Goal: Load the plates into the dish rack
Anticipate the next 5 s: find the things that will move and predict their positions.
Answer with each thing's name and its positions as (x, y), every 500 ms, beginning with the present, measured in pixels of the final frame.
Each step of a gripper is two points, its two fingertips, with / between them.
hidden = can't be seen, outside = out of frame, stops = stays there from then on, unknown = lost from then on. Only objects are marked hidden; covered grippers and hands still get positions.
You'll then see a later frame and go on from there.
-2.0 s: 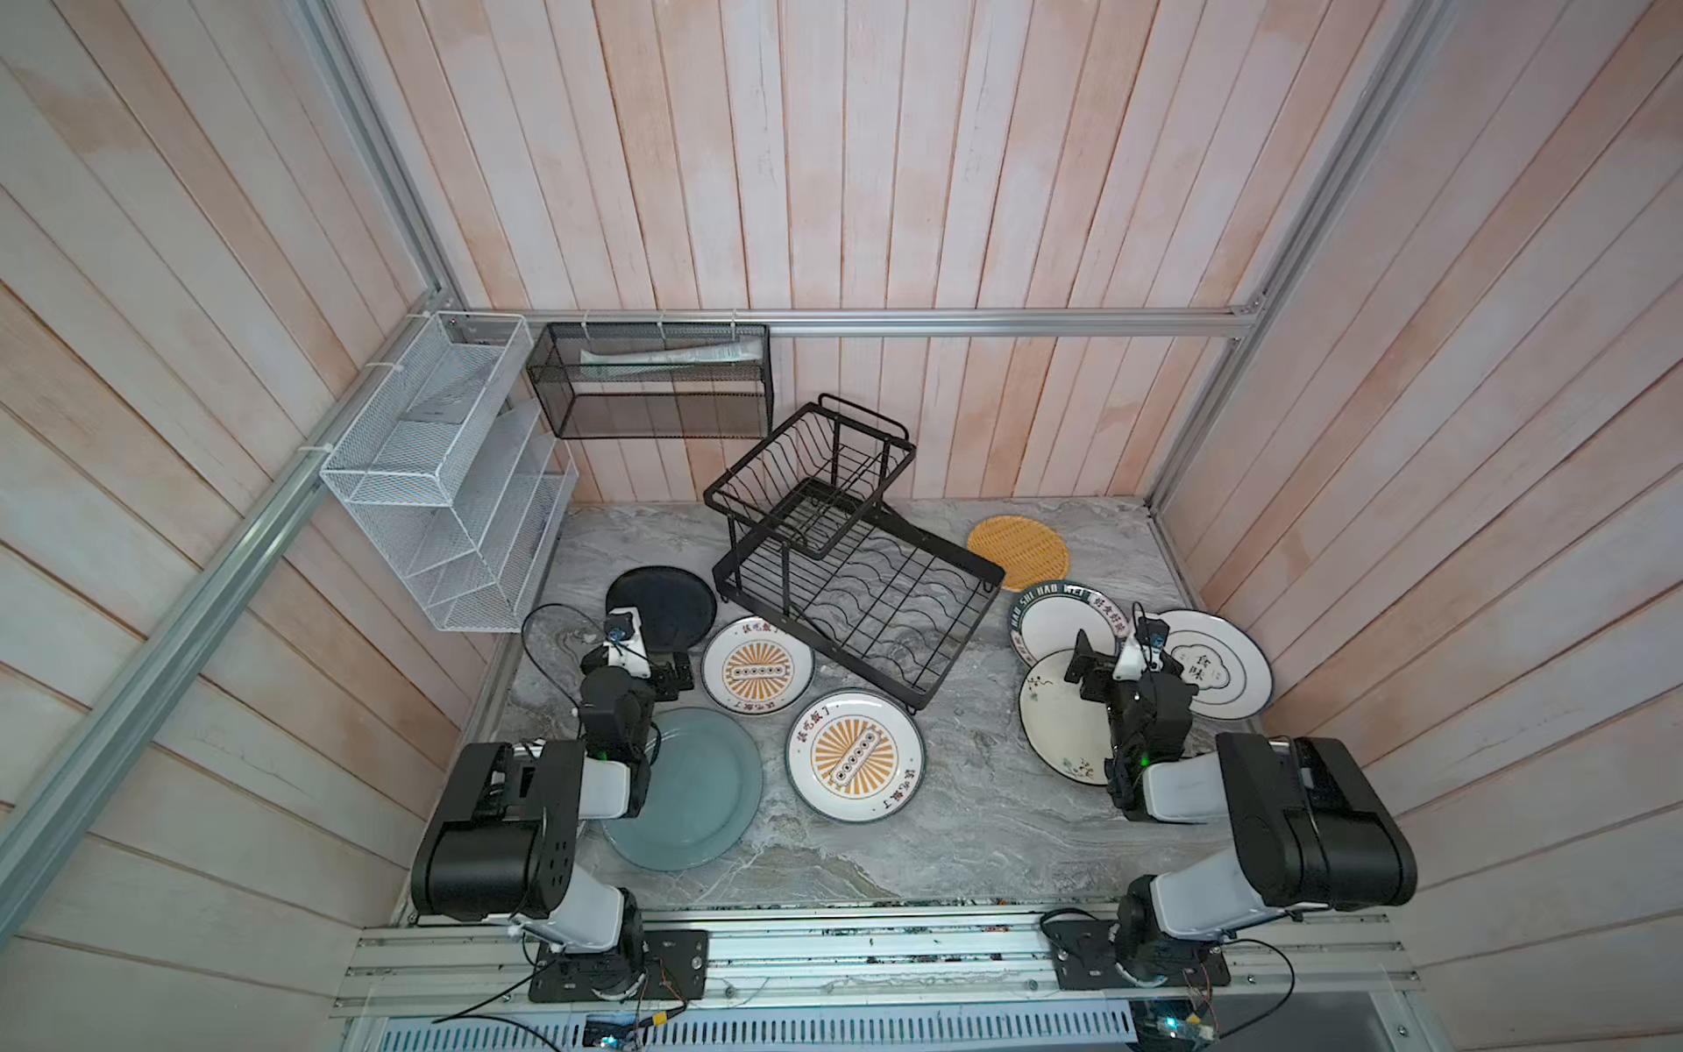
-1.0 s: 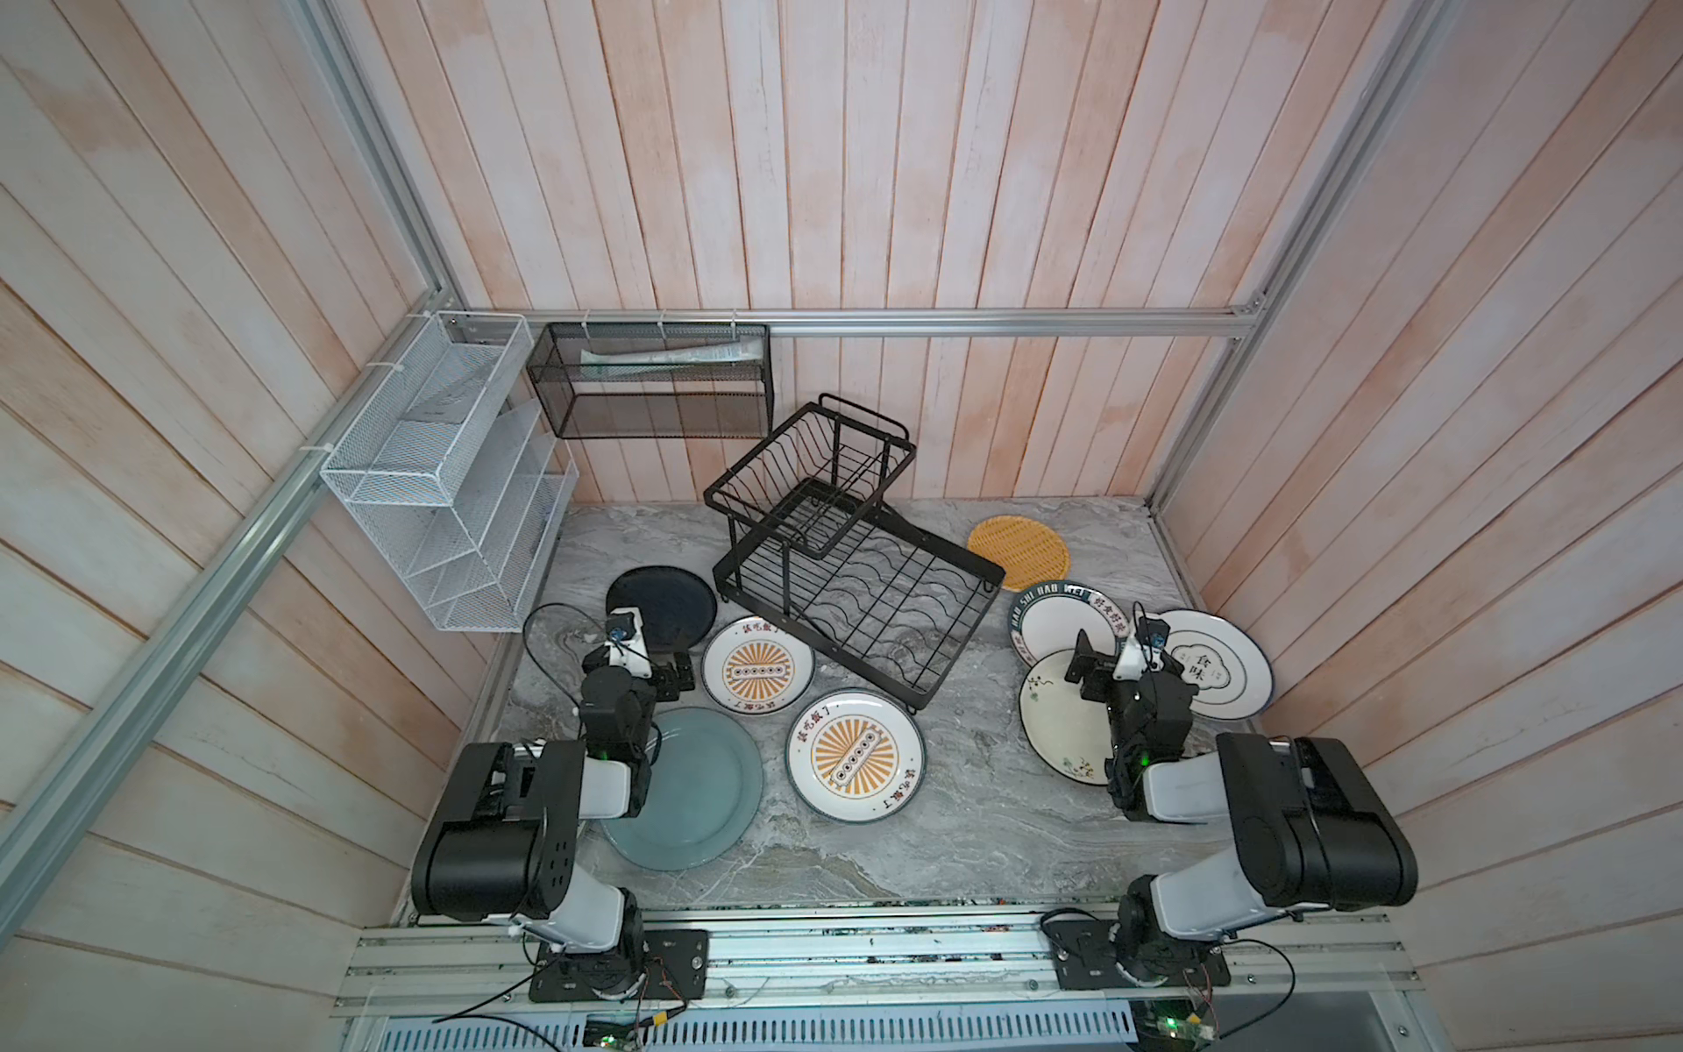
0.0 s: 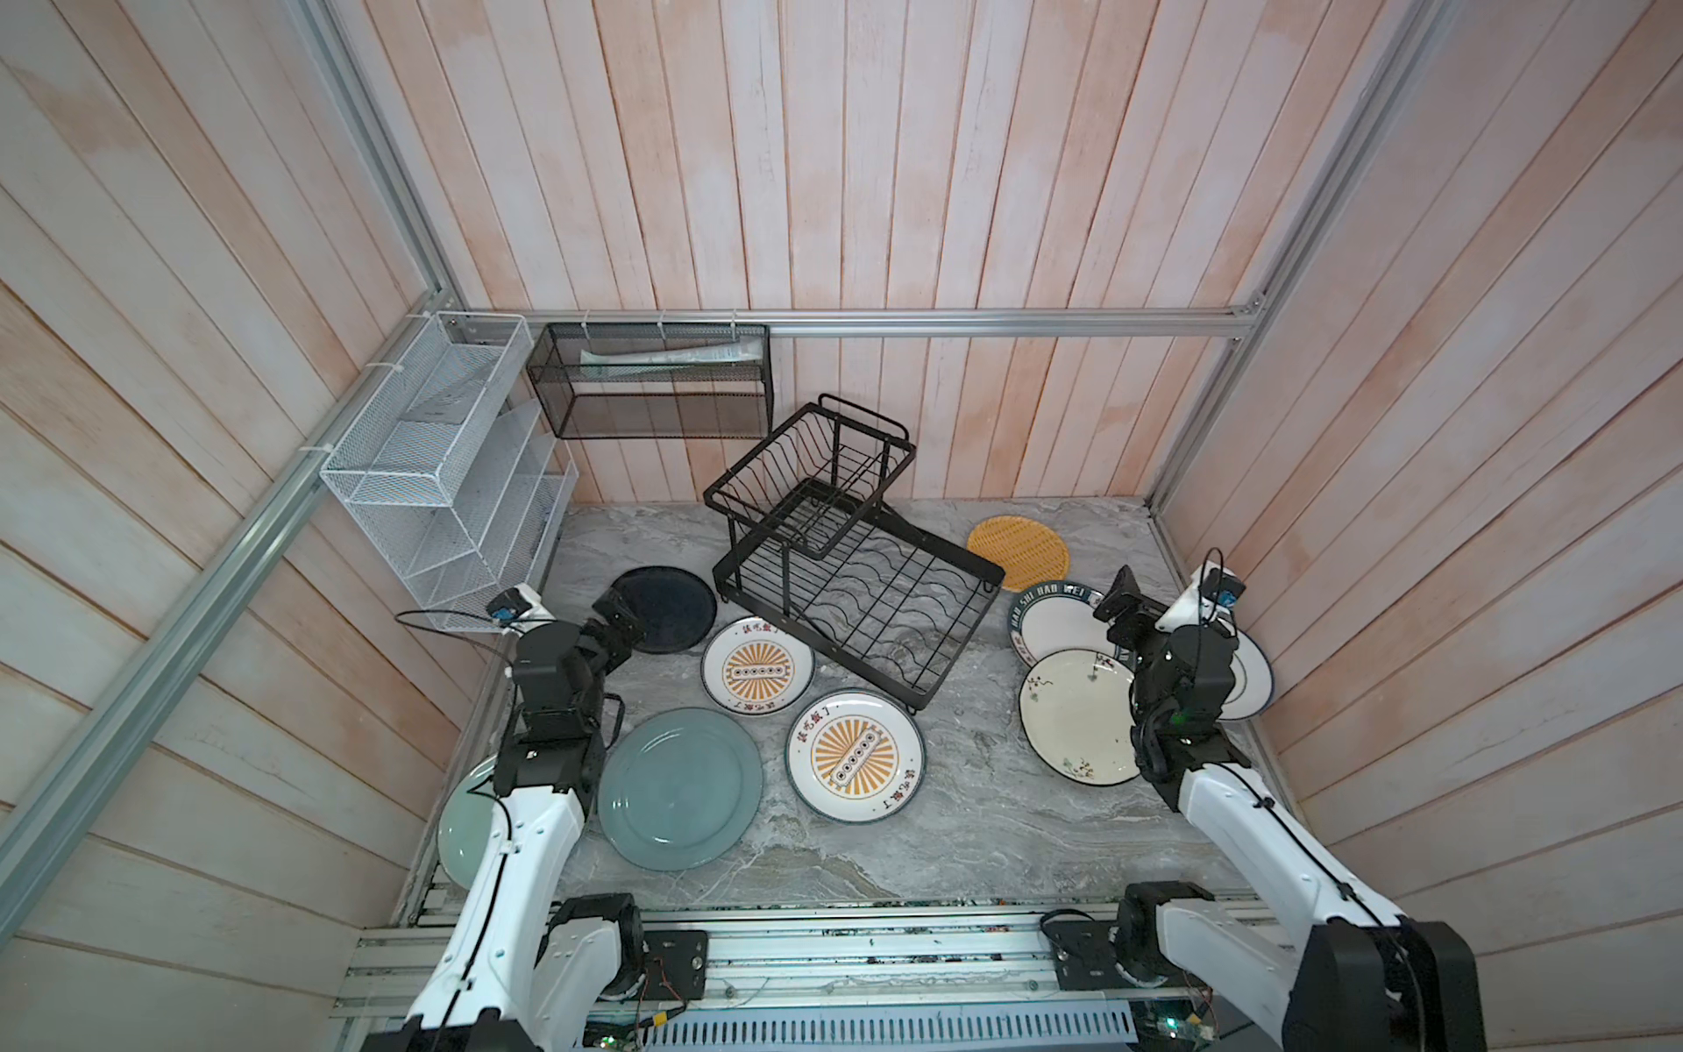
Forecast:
cream floral plate: (1089, 715) (1089, 715) (1089, 715) (1089, 715) (1089, 715) (1089, 715) (1084, 715) (1073, 713) (1055, 704) (1048, 694) (1044, 681)
robot's left gripper: (563, 637)/(615, 594) (695, 663)/(733, 646) (725, 666)/(758, 659) (725, 662)/(757, 658) (725, 661)/(756, 659) (722, 661)/(755, 659) (720, 661)/(753, 663) stops
robot's right gripper: (1127, 569)/(1192, 600) (1161, 636)/(1206, 681) (1179, 701)/(1202, 754) (1155, 708)/(1173, 758) (1142, 710)/(1156, 752) (1137, 706)/(1153, 749) (1129, 696)/(1141, 735) (1119, 707)/(1128, 735) (1098, 720)/(1101, 729) (1095, 710)/(1096, 714) (1098, 696)/(1099, 700)

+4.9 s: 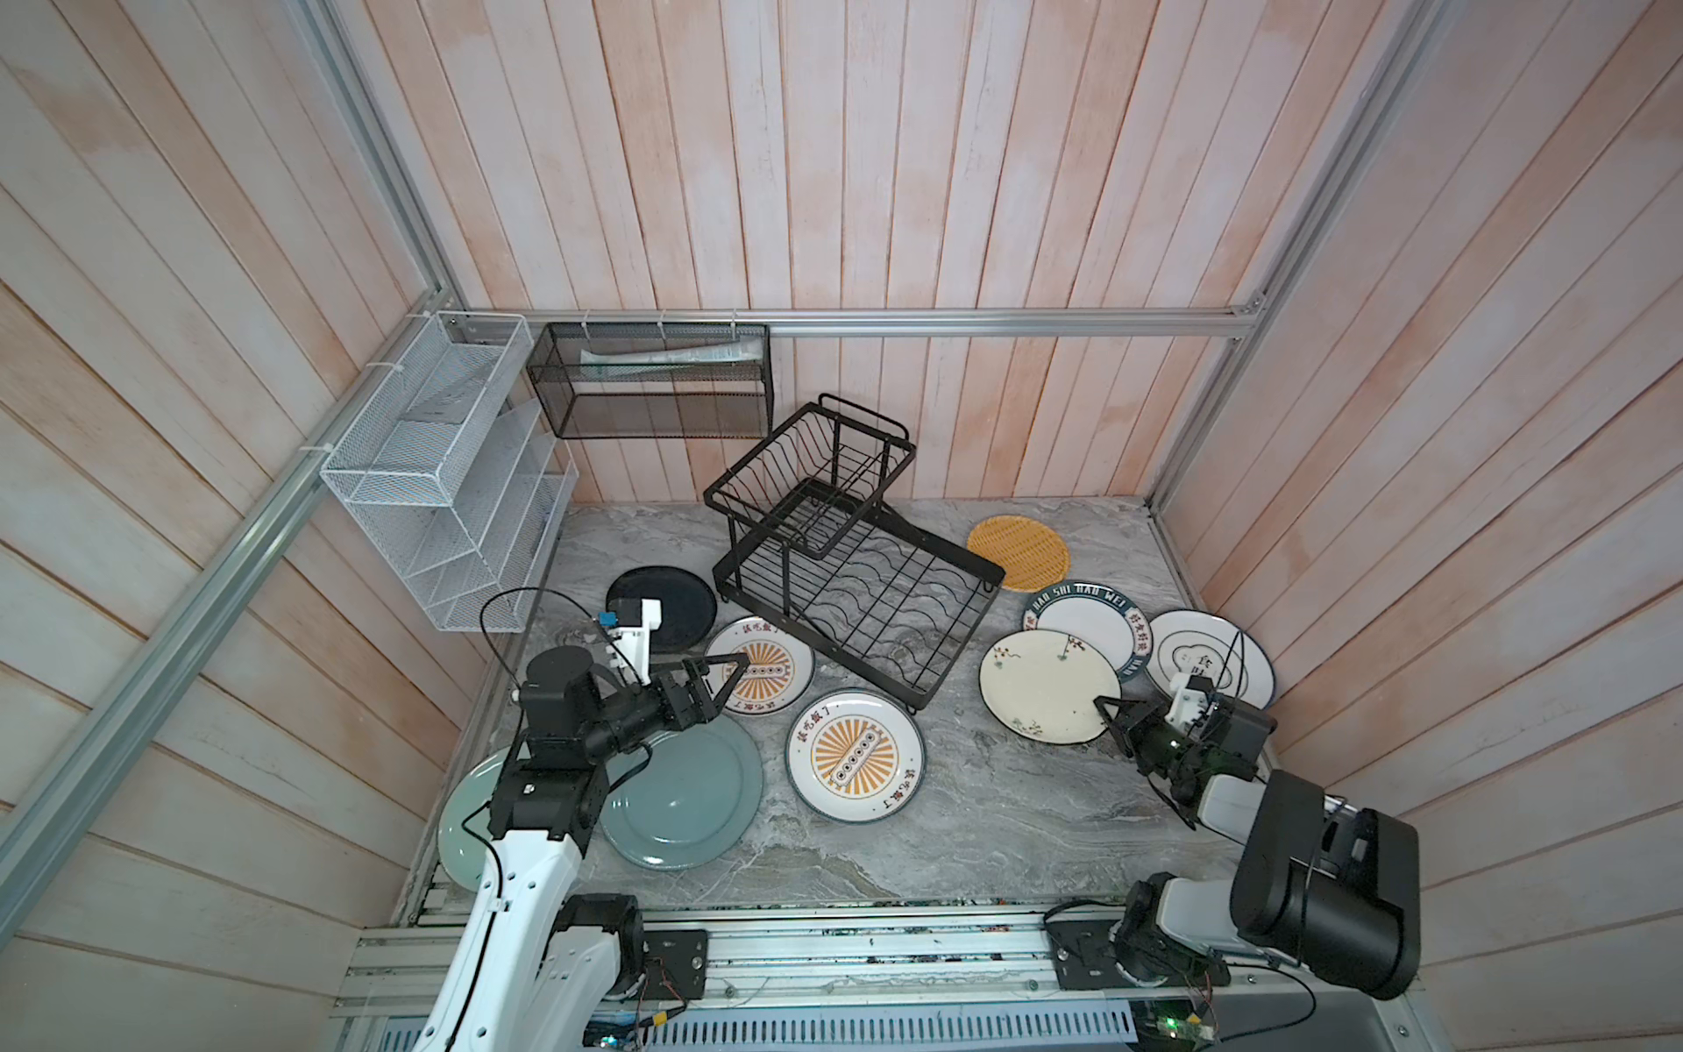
cream floral plate: (1049, 686) (1025, 657) (1001, 628) (967, 621) (930, 647) (919, 659) (909, 660) (884, 642) (839, 634) (773, 563) (750, 540)
robot's left gripper: (709, 664)/(747, 660) (709, 667)/(747, 661) (728, 663)/(763, 656) (806, 656)/(845, 661) (840, 604)/(883, 623) (875, 616)/(895, 629) (883, 615)/(886, 616) (845, 604)/(848, 605) (791, 603)/(797, 604) (722, 546)/(729, 545) (703, 524)/(710, 522)
robot's right gripper: (1097, 700)/(1098, 703) (1105, 677)/(1105, 681) (1069, 628)/(1069, 631) (1014, 613)/(1015, 615) (982, 631)/(982, 632) (973, 638)/(973, 638) (966, 633)/(968, 632) (974, 580)/(995, 589) (982, 558)/(1036, 574) (981, 569)/(1037, 577) (992, 592)/(1049, 607)

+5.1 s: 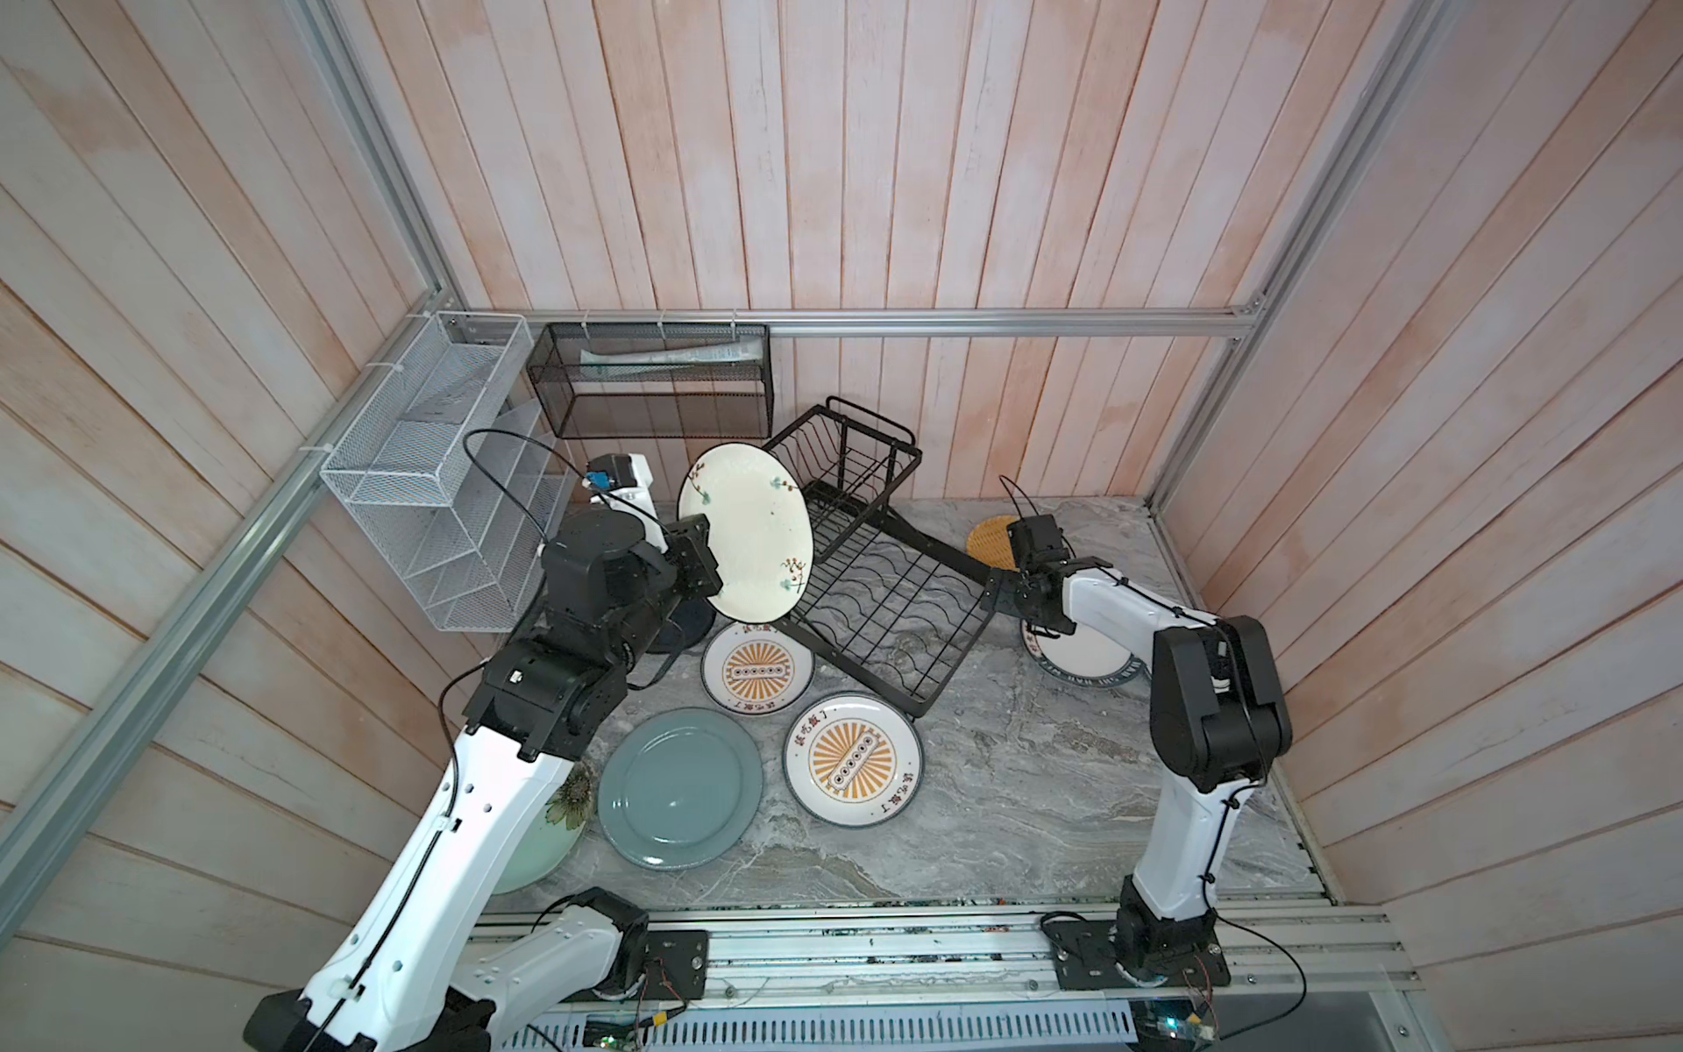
cream floral plate: (744, 534) (717, 511) (667, 543) (649, 572) (645, 580) (651, 583) (657, 566) (708, 494) (791, 447) hidden (878, 410)
large orange sunburst plate: (852, 760) (841, 776) (839, 778) (839, 778) (837, 793) (836, 808) stops
black wire dish rack: (855, 558) (866, 571) (868, 573) (868, 573) (866, 578) (867, 579) (879, 579) (906, 567) (919, 565) stops
robot's left gripper: (696, 522)/(704, 520) (677, 496)/(684, 493) (615, 545)/(622, 540) (598, 574)/(605, 570) (591, 583)/(599, 578) (603, 581)/(611, 577) (606, 567)/(614, 563) (657, 484)/(664, 481) (745, 431)/(753, 429) (821, 396)/(829, 396) (851, 388)/(858, 389)
robot's right gripper: (995, 599)/(1053, 615) (1003, 635)/(1059, 662) (970, 574)/(1027, 574) (949, 586)/(975, 573) (963, 588)/(970, 584) (967, 596)/(972, 593) (982, 613)/(985, 612) (998, 629)/(1000, 629) (1003, 643)/(1005, 643) (981, 612)/(1023, 618) (991, 600)/(1049, 606)

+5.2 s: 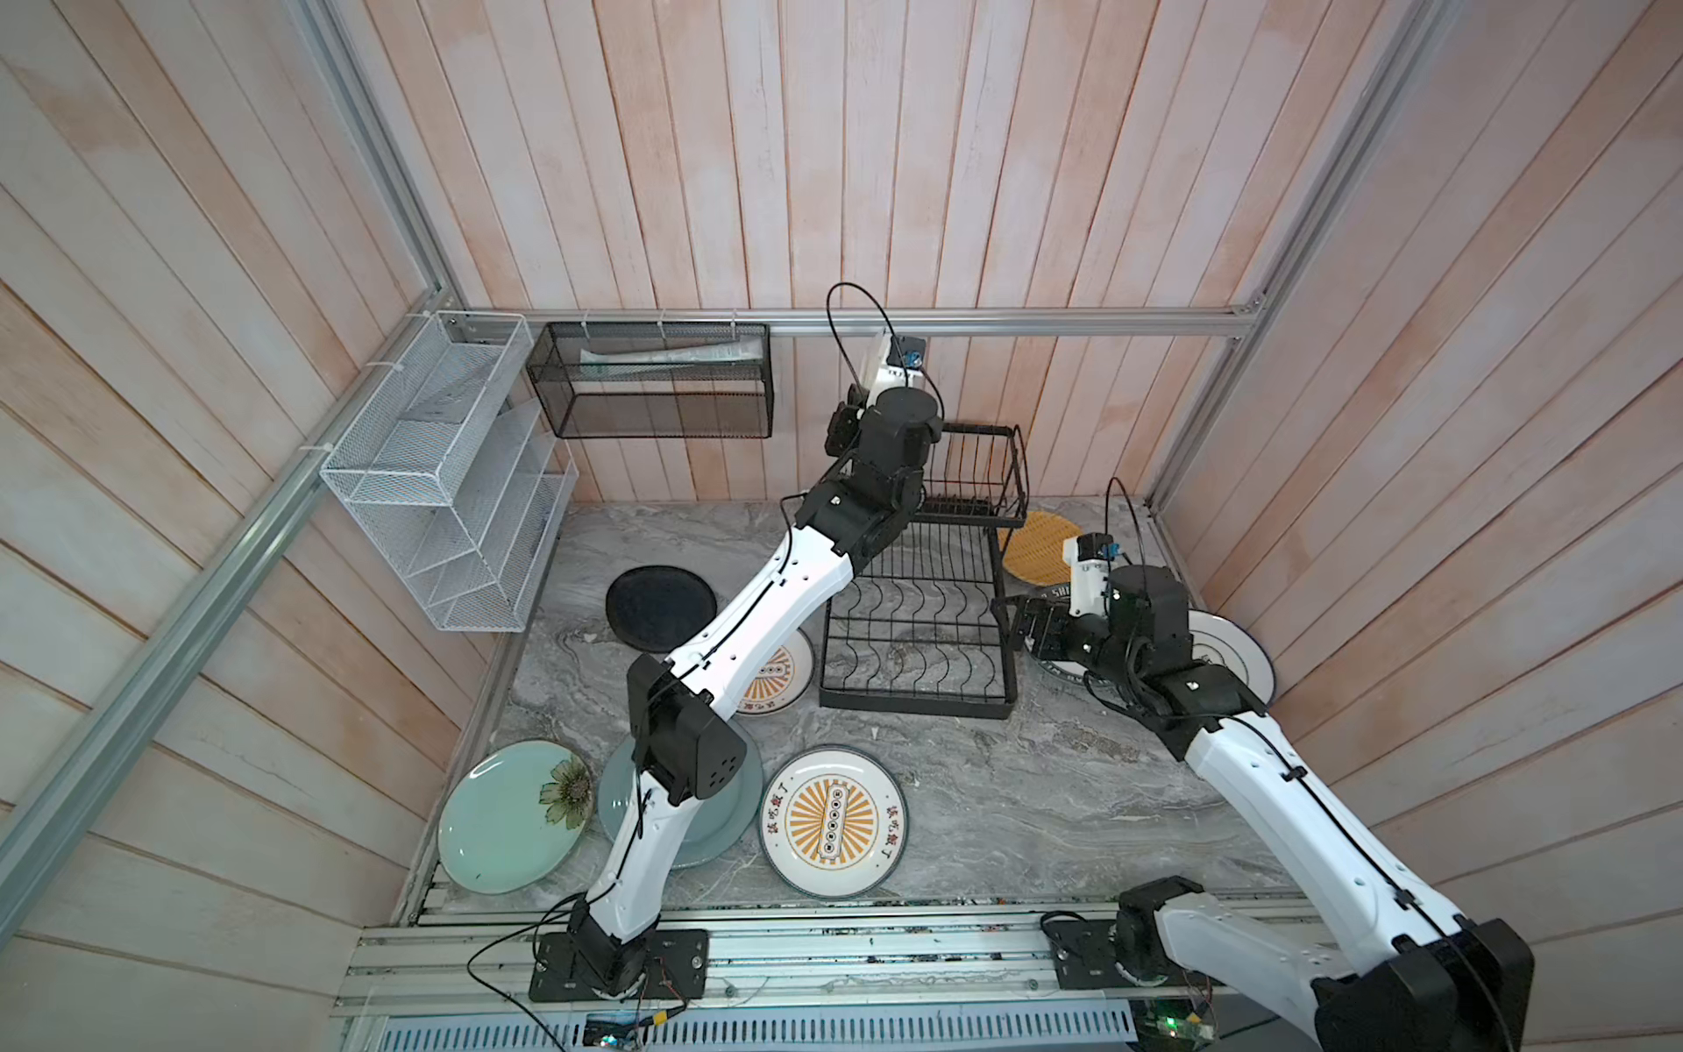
cream floral plate: (878, 410) (886, 416) (884, 423) (873, 434) (864, 437) (858, 437) stops
robot's left gripper: (855, 387)/(862, 388) (861, 395)/(868, 397) (857, 403)/(863, 404) (853, 418)/(860, 419) (845, 420)/(856, 421) (841, 404)/(862, 405) (788, 344)/(854, 342) (709, 519)/(788, 527) (733, 686)/(791, 705) stops
robot's right gripper: (993, 604)/(1050, 610) (991, 620)/(1048, 624) (989, 622)/(1045, 626) (987, 626)/(1043, 630) (983, 633)/(1038, 637) (982, 631)/(1036, 636) (981, 630)/(1033, 635) (942, 698)/(984, 696) (900, 800)/(933, 793) (886, 809)/(905, 805) (877, 808)/(888, 806)

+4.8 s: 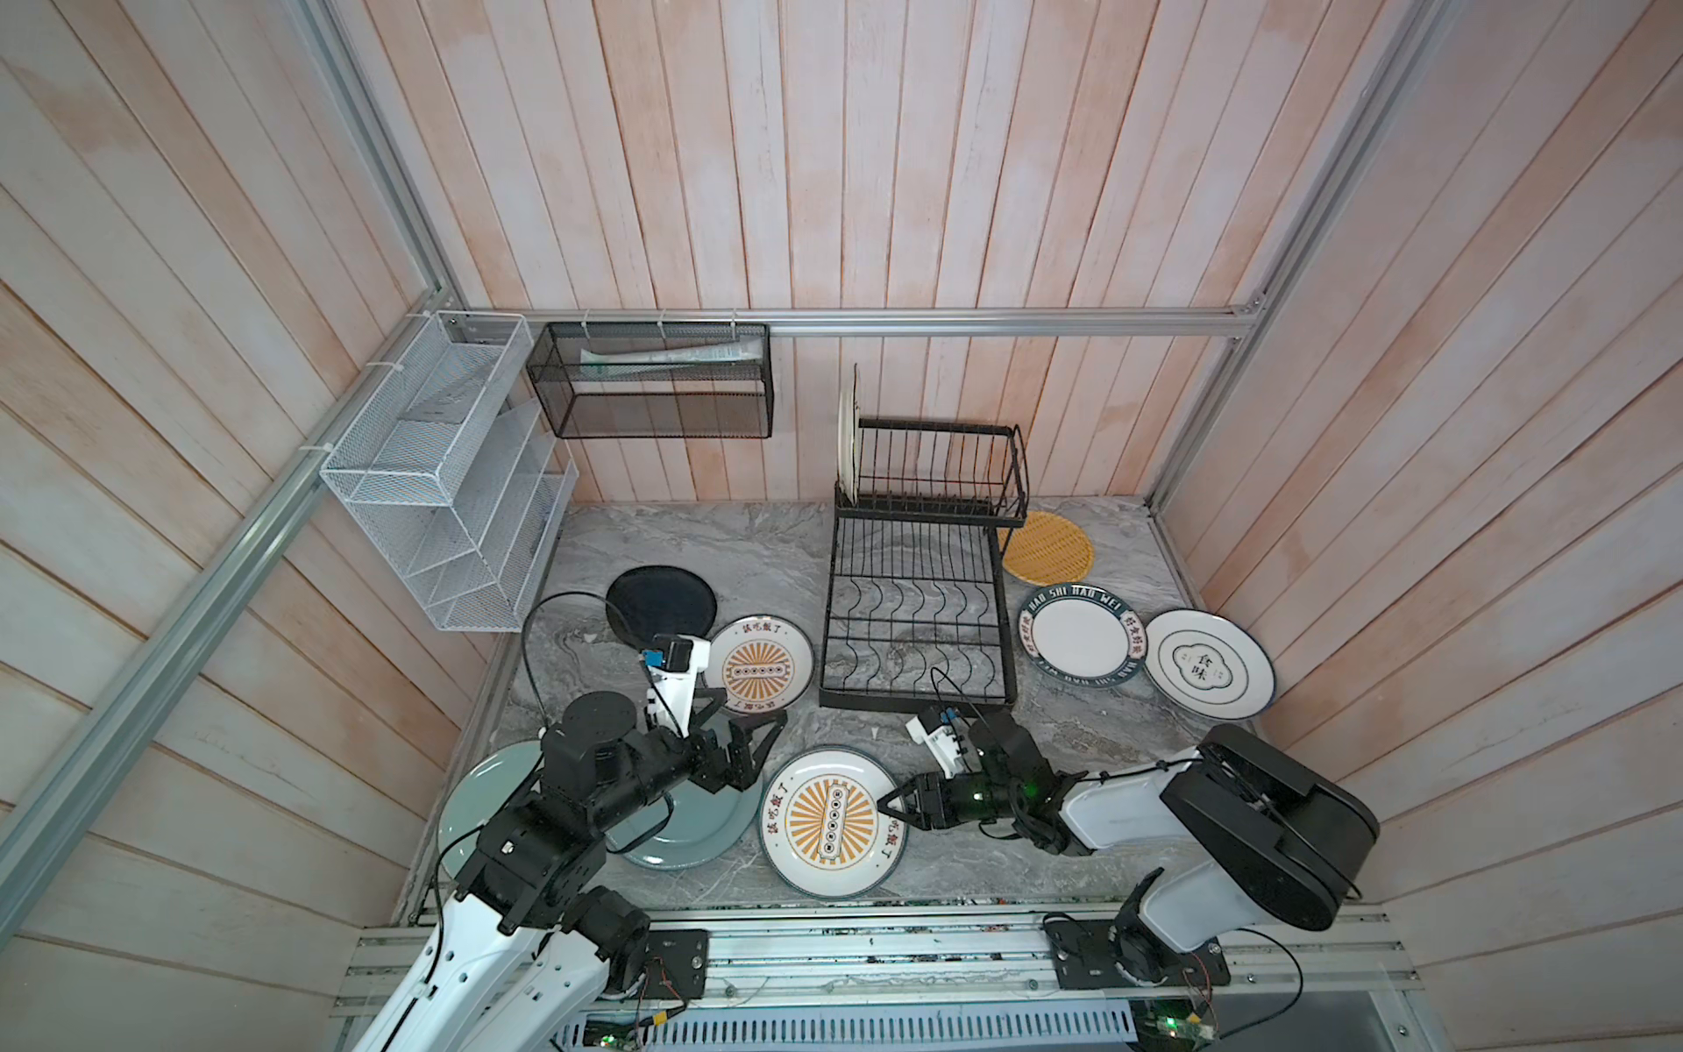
large orange sunburst plate: (834, 821) (834, 826) (861, 784) (917, 681) (926, 660) (926, 658) (925, 658) (923, 660) (876, 608) (865, 437) (909, 387)
robot's left gripper: (729, 694)/(786, 717) (730, 694)/(787, 717) (730, 694)/(786, 716) (765, 702)/(811, 708) (835, 704)/(871, 699) (856, 685)/(877, 676) (876, 668)/(884, 662) (876, 674)/(879, 672) (822, 623)/(825, 622) (815, 460)/(819, 459) (880, 389)/(884, 389)
robot's right gripper: (879, 808)/(894, 805) (882, 808)/(883, 808) (909, 758)/(912, 759) (987, 665)/(989, 666) (984, 666)/(985, 667) (984, 663)/(985, 665) (985, 662)/(985, 663) (980, 655)/(988, 665) (994, 634)/(1021, 643) (985, 647)/(1015, 657) (976, 667)/(1008, 677)

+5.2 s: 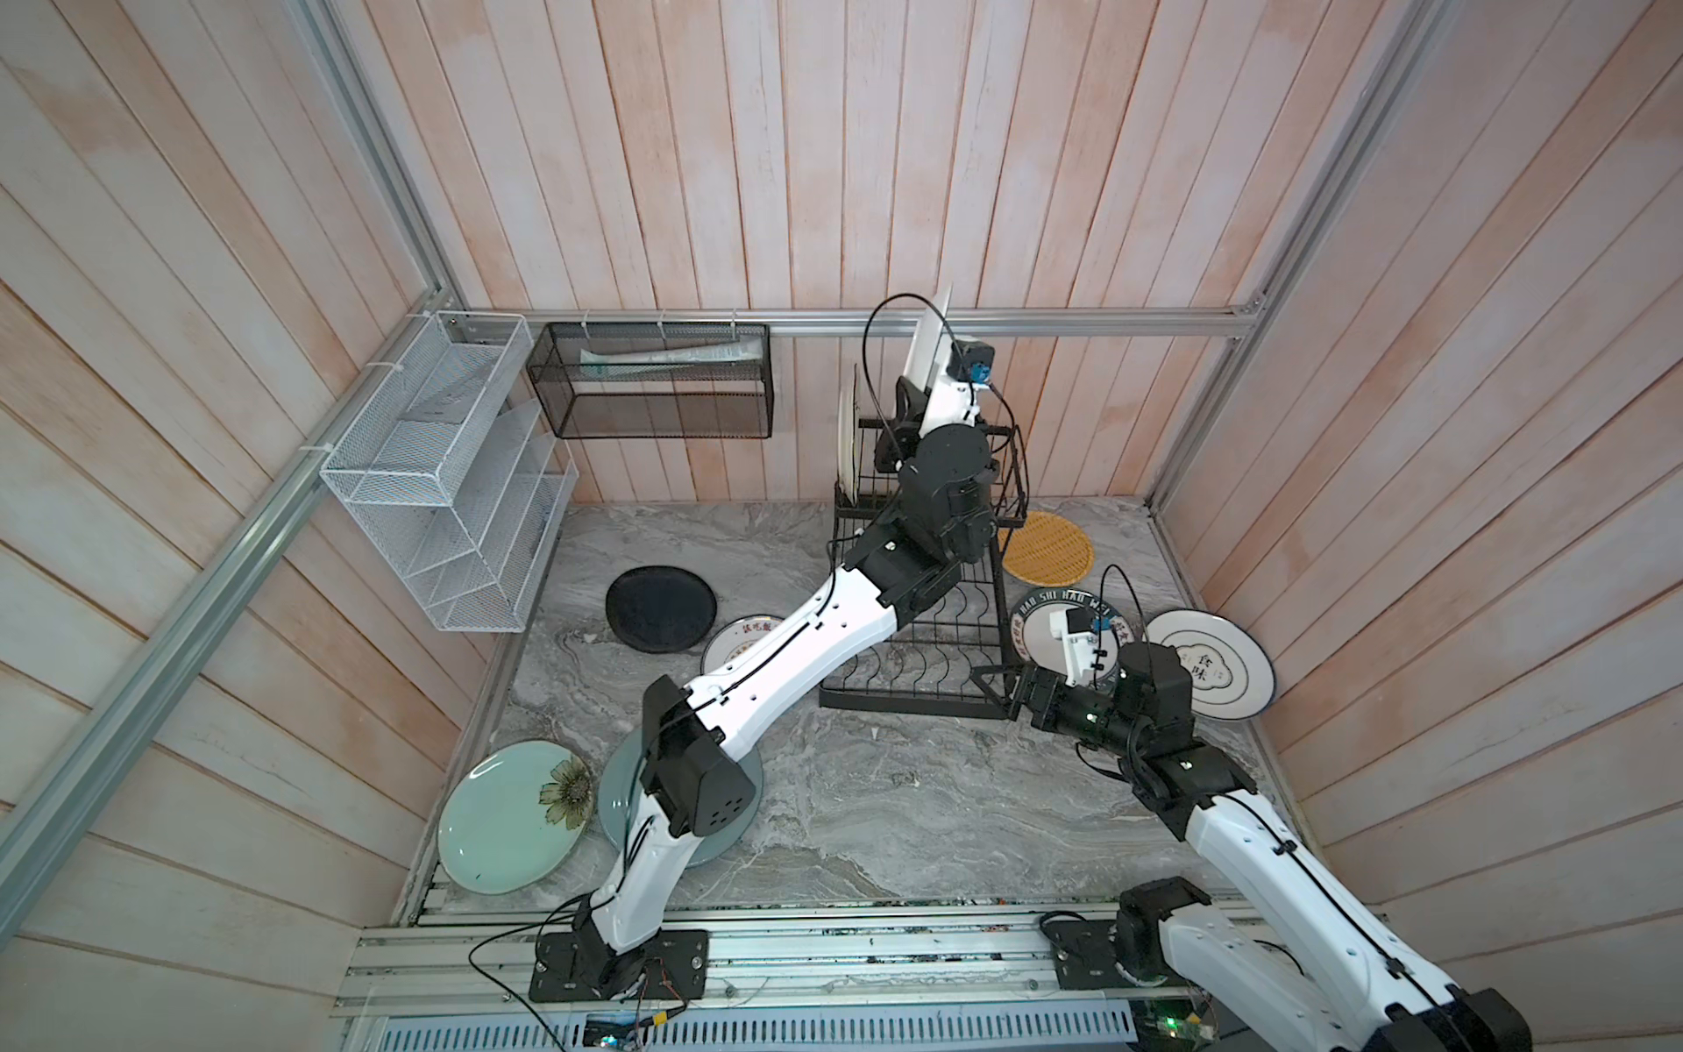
large orange sunburst plate: (923, 371) (910, 390) (891, 410) (885, 428) (880, 431) stops
robot's left gripper: (901, 379)/(905, 379) (884, 392)/(887, 393) (872, 411)/(875, 411) (873, 434)/(876, 434) (866, 424)/(869, 424) (867, 438)/(870, 438) (864, 444)/(874, 444) (858, 427)/(874, 427) (859, 408)/(879, 407) (836, 360)/(925, 365) (835, 466)/(914, 498)

